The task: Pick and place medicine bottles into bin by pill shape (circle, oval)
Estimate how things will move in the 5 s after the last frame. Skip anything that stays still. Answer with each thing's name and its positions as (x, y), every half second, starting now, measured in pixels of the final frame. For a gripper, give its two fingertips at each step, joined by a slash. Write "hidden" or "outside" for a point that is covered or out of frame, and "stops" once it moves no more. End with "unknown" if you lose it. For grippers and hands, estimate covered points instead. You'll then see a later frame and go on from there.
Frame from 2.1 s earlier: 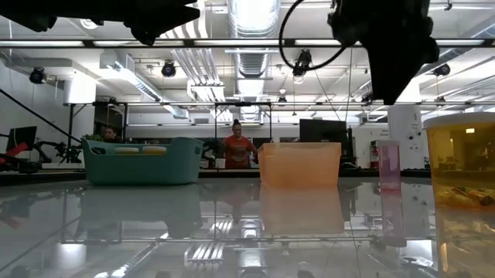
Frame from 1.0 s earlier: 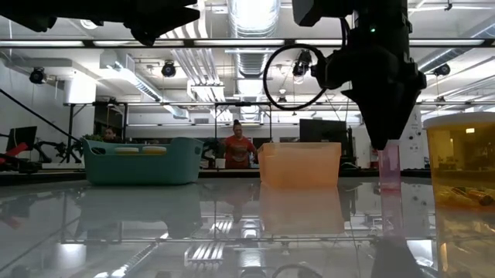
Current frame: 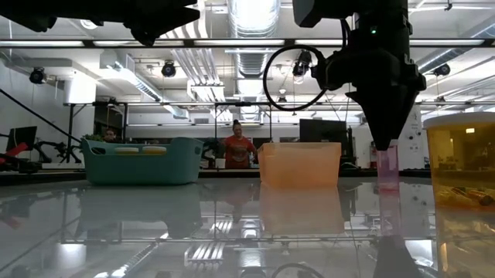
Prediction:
pink medicine bottle: (387, 165) (378, 147) (369, 129) (344, 125) (319, 121) (313, 144) hidden hidden hidden hidden hidden
robot's right gripper: (380, 153)/(387, 151) (380, 152)/(385, 151) (365, 118)/(370, 119) (336, 98)/(341, 101) (316, 103)/(322, 105) (308, 132)/(313, 131) (307, 148)/(311, 147) (305, 154)/(311, 151) (305, 129)/(312, 128) (307, 76)/(310, 82) (285, 39)/(283, 49)

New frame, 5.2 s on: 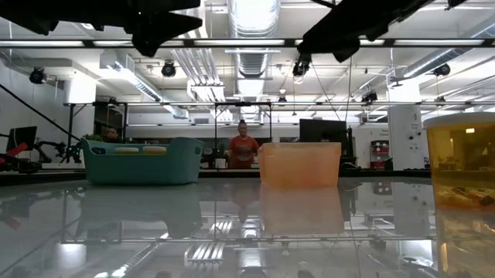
robot's left gripper: (199, 20)/(197, 3) (221, 20)/outside outside outside (394, 14)/outside (397, 24)/(426, 5) (399, 28)/(429, 9) (410, 45)/(457, 16) (420, 100)/(476, 77) (422, 117)/(479, 100) (439, 121)/outside
robot's right gripper: (299, 42)/(295, 50) (338, 9)/(332, 15) outside outside outside outside outside outside outside stops

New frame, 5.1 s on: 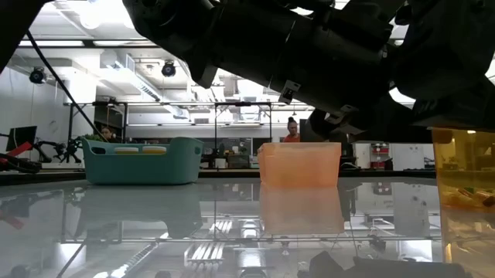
amber medicine bottle: (469, 162) (452, 152) (422, 106) (372, 34) (305, 66) (238, 98) (183, 128) (175, 144) (170, 153) hidden hidden
robot's left gripper: (439, 122)/outside (428, 118)/(470, 109) (401, 86)/(437, 74) outside (253, 14)/(267, 8) (193, 91)/(208, 90) (174, 117)/(190, 116) (174, 134)/(190, 133) (175, 139)/(191, 138) (173, 139)/(193, 138) (183, 132)/(202, 130)

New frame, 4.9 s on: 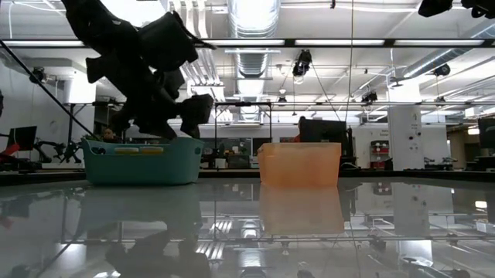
robot's left gripper: (176, 136)/(195, 134) (209, 80)/(222, 71) (167, 23)/(166, 17) (134, 40)/(134, 40) (122, 67)/(122, 67) (111, 53)/(111, 53) stops
robot's right gripper: outside outside outside outside outside (425, 13)/(424, 13) (416, 23)/(415, 24) (416, 27)/(415, 28) stops

